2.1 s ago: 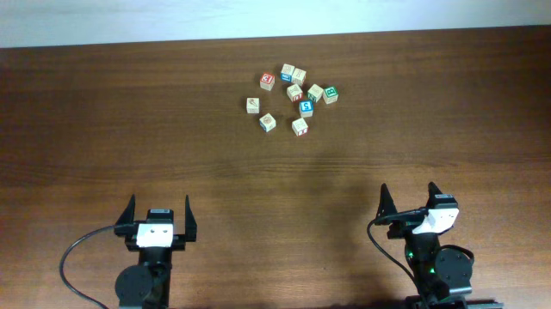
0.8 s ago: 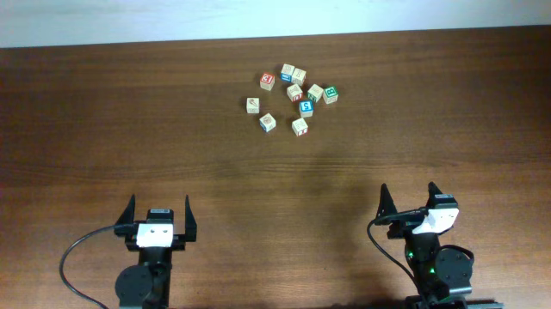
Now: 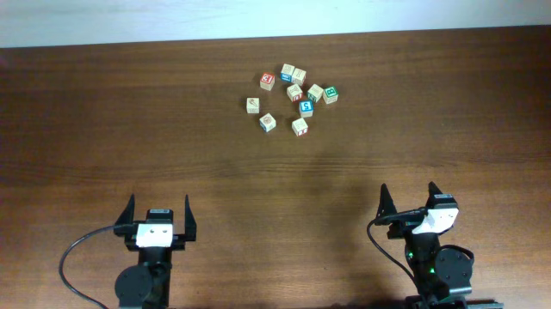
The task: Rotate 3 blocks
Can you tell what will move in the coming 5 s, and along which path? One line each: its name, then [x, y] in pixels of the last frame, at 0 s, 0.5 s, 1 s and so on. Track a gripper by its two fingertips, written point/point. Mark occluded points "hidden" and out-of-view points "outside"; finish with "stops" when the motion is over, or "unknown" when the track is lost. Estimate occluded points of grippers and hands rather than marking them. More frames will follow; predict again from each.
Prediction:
wooden block with red letter: [300, 127] [300, 127] [300, 127] [300, 127] [300, 127] [300, 127] [300, 127] [300, 127] [300, 128] [302, 132] [307, 161]
robot's left gripper: [135, 196]/[185, 197] [143, 191]/[192, 196] [144, 175]/[192, 182] [144, 153]/[193, 163] [175, 126]/[215, 138] [186, 121]/[222, 126] [185, 114]/[214, 107] [183, 123]/[209, 116] [179, 121]/[206, 114] [180, 121]/[206, 114] [189, 121]/[218, 116]
robot's right gripper: [385, 186]/[428, 184] [383, 186]/[426, 182] [385, 186]/[432, 179] [382, 170]/[430, 158] [366, 145]/[409, 135] [344, 120]/[373, 114] [304, 103]/[326, 99] [288, 113]/[307, 111] [291, 120]/[305, 118] [296, 125]/[304, 124] [303, 155]/[311, 155]

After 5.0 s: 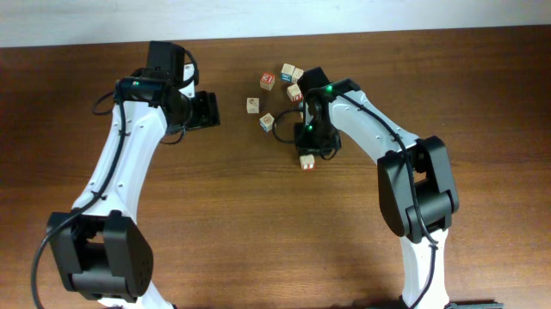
wooden block with red letter: [307, 161] [314, 177] stops
wooden block with blue side: [268, 123] [268, 123] [268, 123] [268, 123] hidden [261, 142] [257, 167] [275, 180] stops
robot's left gripper: [189, 121]/[218, 116] [191, 119]/[222, 114] [235, 96]/[270, 99] [260, 110]/[279, 122] [267, 118]/[275, 124] [257, 140]/[266, 142] [258, 167]/[267, 169] [266, 169]/[290, 176] [229, 97]/[269, 99] [188, 86]/[228, 80] [188, 87]/[228, 80]
robot's right gripper: [303, 155]/[311, 155] [300, 165]/[323, 165] [330, 116]/[356, 120] [338, 120]/[363, 124] [338, 120]/[363, 124] [339, 122]/[365, 126] [339, 122]/[365, 126] [339, 122]/[365, 125] [315, 101]/[340, 101] [293, 104]/[313, 101] [301, 111]/[311, 109]

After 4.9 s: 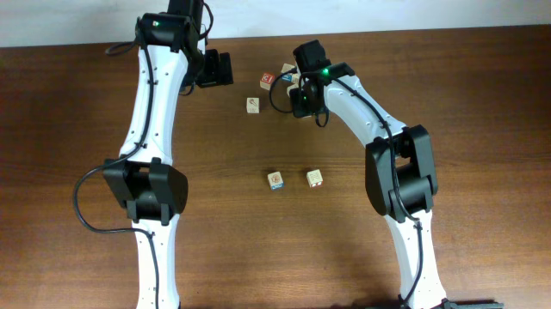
wooden block with blue 5: [307, 110] [316, 118] hidden [331, 168] [328, 176] [326, 180] [326, 181] [326, 181] [326, 181] [325, 181] [317, 180]
robot's left gripper: [188, 87]/[228, 80] [188, 89]/[228, 83] [187, 96]/[227, 89] [201, 99]/[242, 95] [201, 97]/[242, 93] [201, 97]/[241, 93] [222, 110]/[222, 110] [233, 134]/[233, 134] [249, 172]/[249, 172] [263, 176]/[263, 176] [264, 181]/[264, 181]
robot's right gripper: [298, 107]/[310, 104] [312, 116]/[320, 115] [332, 129]/[341, 128] [330, 165]/[336, 164] [326, 175]/[332, 174] [317, 181]/[335, 178] [324, 164]/[338, 164] [342, 163]/[359, 163] [341, 173]/[348, 174] [336, 182]/[339, 183] [326, 181]/[328, 182]

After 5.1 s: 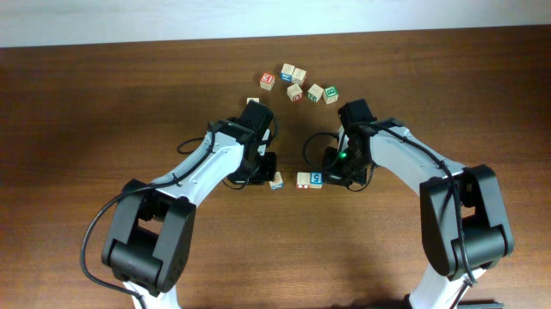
wooden block with red letter: [303, 180] [294, 179] [292, 179] stops
wooden block with blue 5: [316, 180] [307, 179] [305, 178] stops
robot's left gripper: [265, 180]/[265, 180] [274, 181]/[274, 181] [249, 174]/[251, 174] [261, 177]/[261, 177] [271, 173]/[272, 173] [269, 170]/[269, 170] [263, 175]/[263, 175] [269, 183]/[269, 183] [268, 179]/[268, 179] [259, 182]/[259, 182] [260, 180]/[260, 180]
robot's right gripper: [324, 179]/[326, 180] [316, 177]/[318, 178] [314, 175]/[316, 175] [310, 173]/[312, 173] [310, 173]/[312, 173] [310, 172]/[312, 173] [310, 173]/[312, 173] [310, 172]/[312, 173] [310, 172]/[312, 173] [313, 175]/[314, 175] [311, 177]/[311, 177]

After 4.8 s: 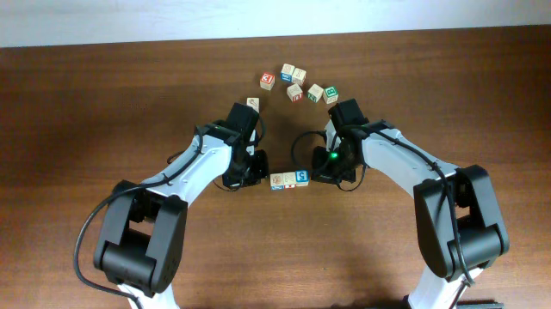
robot's left gripper: [260, 181]/[260, 181] [270, 177]/[270, 177] [273, 171]/[273, 171] [274, 172]/[274, 172] [269, 172]/[269, 172] [269, 171]/[269, 171] [266, 175]/[266, 175] [271, 175]/[271, 175] [267, 171]/[267, 171] [270, 176]/[270, 176] [269, 177]/[269, 177]

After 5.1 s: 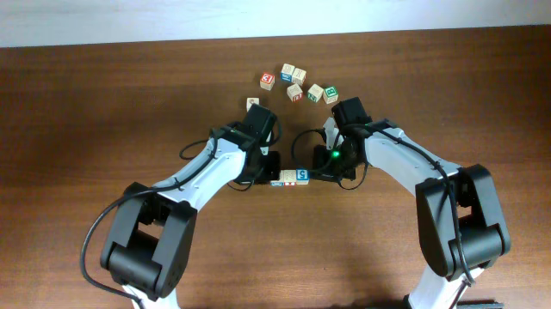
wooden block with blue 5: [302, 177] [304, 176] [303, 176] [304, 176] [305, 176] [305, 176] [305, 175] [304, 173] [302, 172] [298, 170] [293, 169]
robot's right gripper: [310, 175]/[312, 176] [311, 175]/[312, 175] [310, 175]/[310, 175] [313, 177]/[314, 177] [313, 178]/[313, 178] [314, 179]/[314, 179] [314, 174]/[314, 174] [313, 173]/[313, 173] [310, 170]/[310, 170] [305, 171]/[305, 171] [300, 167]/[300, 167]

